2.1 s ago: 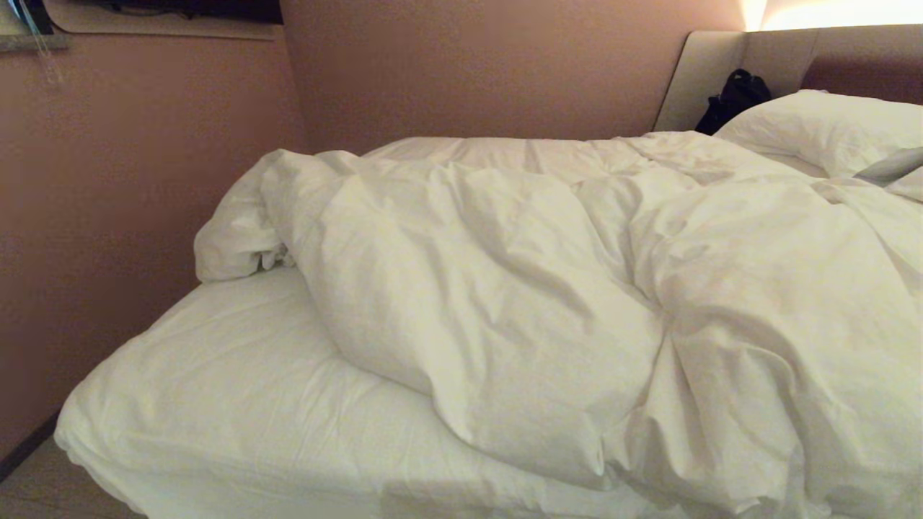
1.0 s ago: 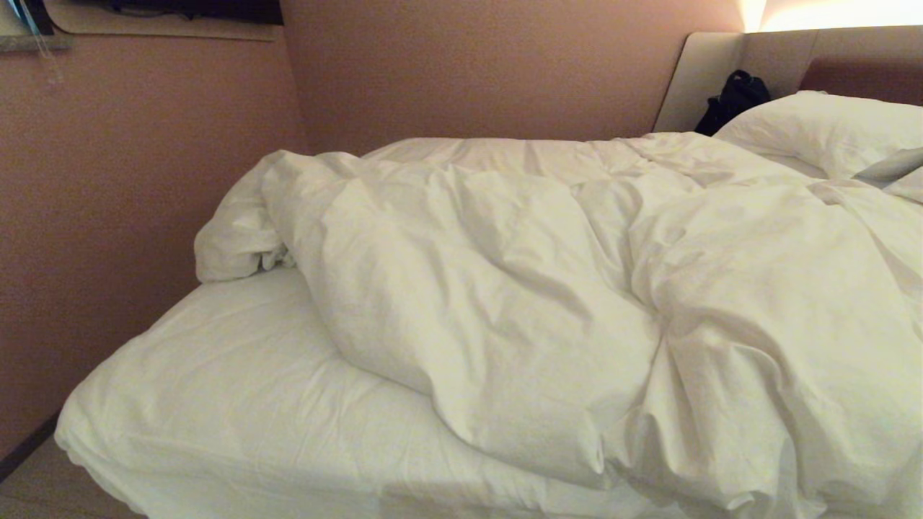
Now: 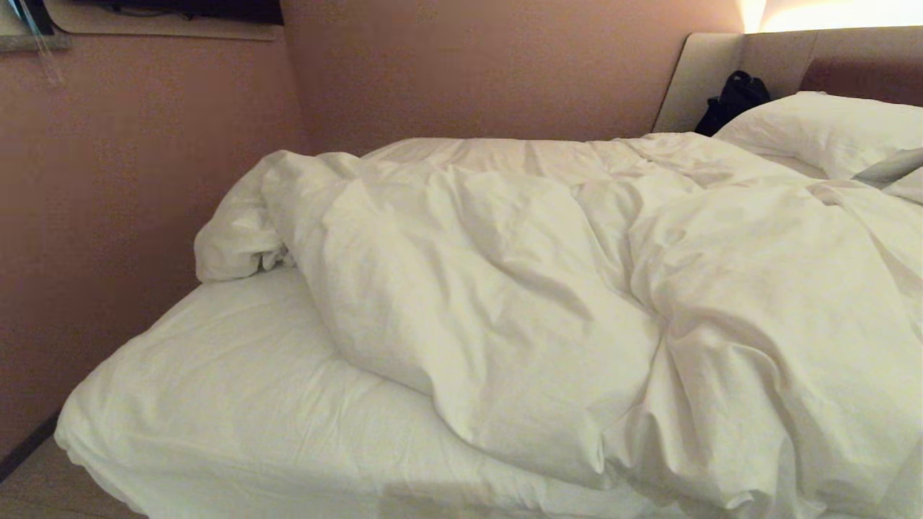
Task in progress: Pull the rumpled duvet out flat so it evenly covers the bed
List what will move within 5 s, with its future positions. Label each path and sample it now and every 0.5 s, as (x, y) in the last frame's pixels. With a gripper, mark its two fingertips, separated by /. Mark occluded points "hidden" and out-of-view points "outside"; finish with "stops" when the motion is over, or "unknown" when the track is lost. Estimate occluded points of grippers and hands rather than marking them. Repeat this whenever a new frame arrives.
black robot gripper: outside outside outside outside outside outside outside outside outside (191, 315)/(194, 320) (275, 276)/(277, 280)

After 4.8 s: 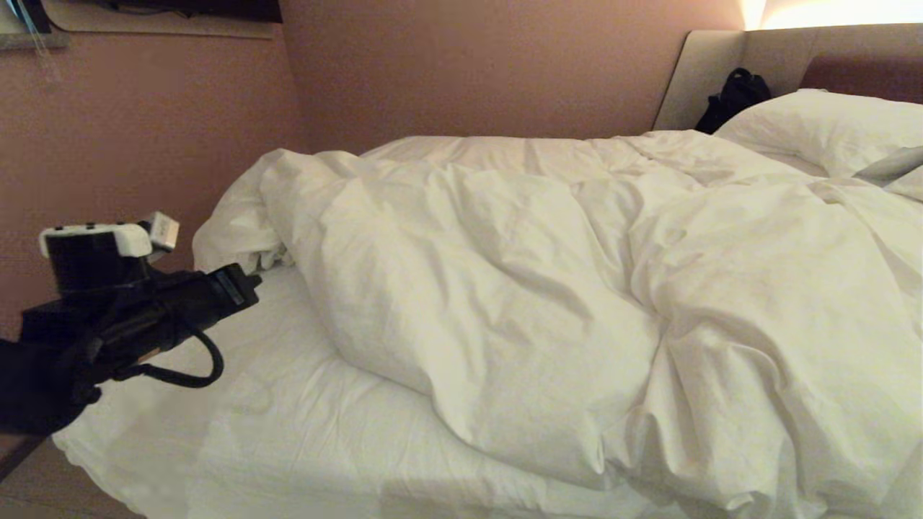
black robot gripper: (258, 277)/(261, 281) (298, 273)/(299, 278) (319, 262)/(313, 274) (324, 260)/(305, 286) (351, 270)/(326, 299) (387, 285)/(356, 316) (380, 284)/(356, 309) (364, 283)/(349, 299) (348, 281)/(343, 290) (343, 250)/(339, 259) (330, 221)/(325, 232)

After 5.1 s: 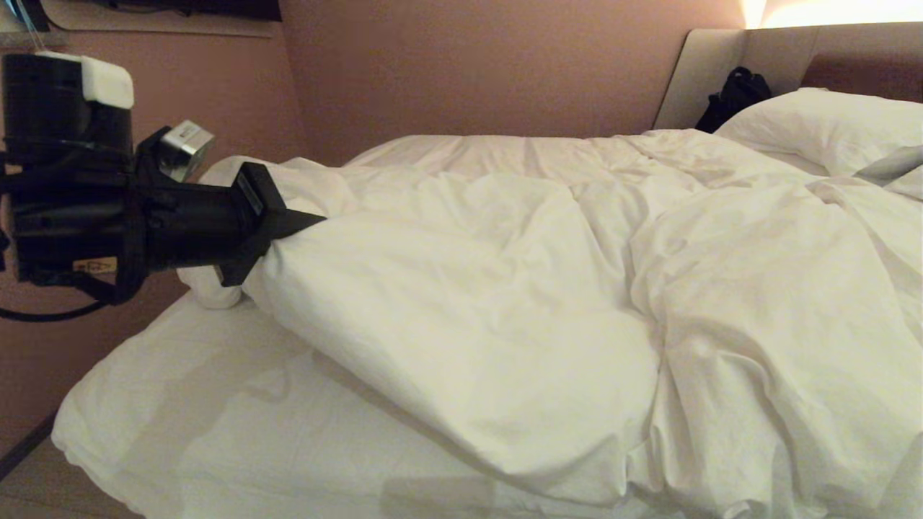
white duvet: (587, 300) (580, 303) (576, 306) (574, 311) (572, 316) (565, 323) stops
black robot gripper: (327, 218)/(323, 229) (308, 207)/(303, 221) (298, 205)/(288, 224) (299, 210)/(278, 239) (301, 215)/(267, 254) (284, 191)/(242, 252) (202, 150)/(162, 214) (149, 204)/(146, 211) (152, 240)/(149, 246) (157, 273)/(153, 279) (180, 273)/(162, 295)

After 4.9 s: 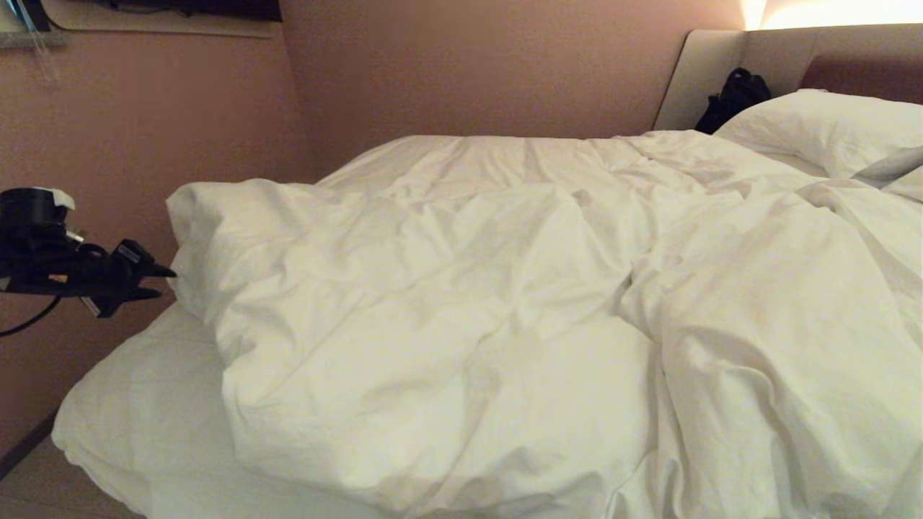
white duvet: (562, 326) (562, 326) (562, 326) (563, 326) (564, 326) (564, 326) (563, 326) (561, 326) (546, 328) (520, 333) (501, 337)
black robot gripper: (177, 274)/(162, 294) (194, 264)/(167, 302) (209, 266)/(185, 310) (229, 269)/(211, 309) (242, 277)/(231, 299) (239, 283)/(233, 297) (232, 284)/(228, 293) (219, 277)/(214, 286) (160, 264)/(156, 272) outside outside

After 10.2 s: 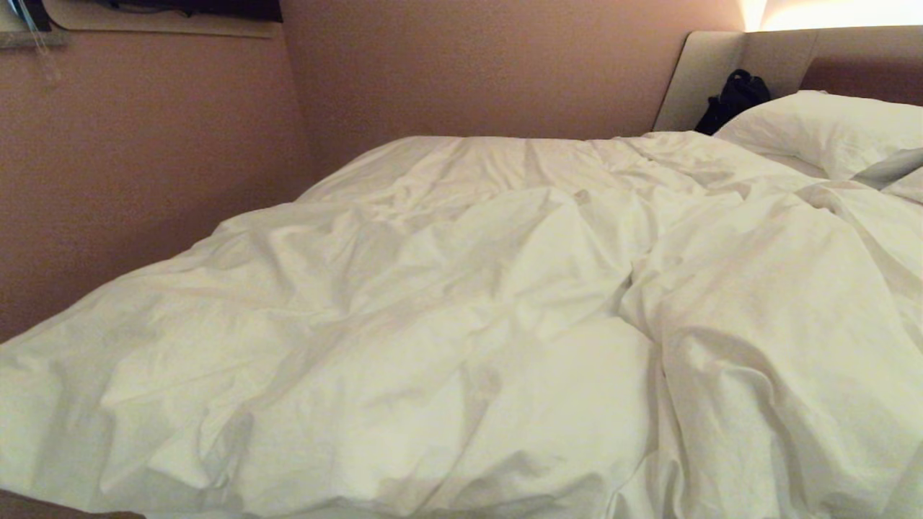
white duvet: (508, 349) (508, 349) (508, 349) (508, 349) (508, 349) (505, 349) (509, 344) (515, 339) (508, 340) (497, 338) (489, 335)
black robot gripper: outside outside outside outside (10, 391)/(3, 404) outside outside (162, 245)/(154, 257) (113, 257)/(105, 268) outside outside

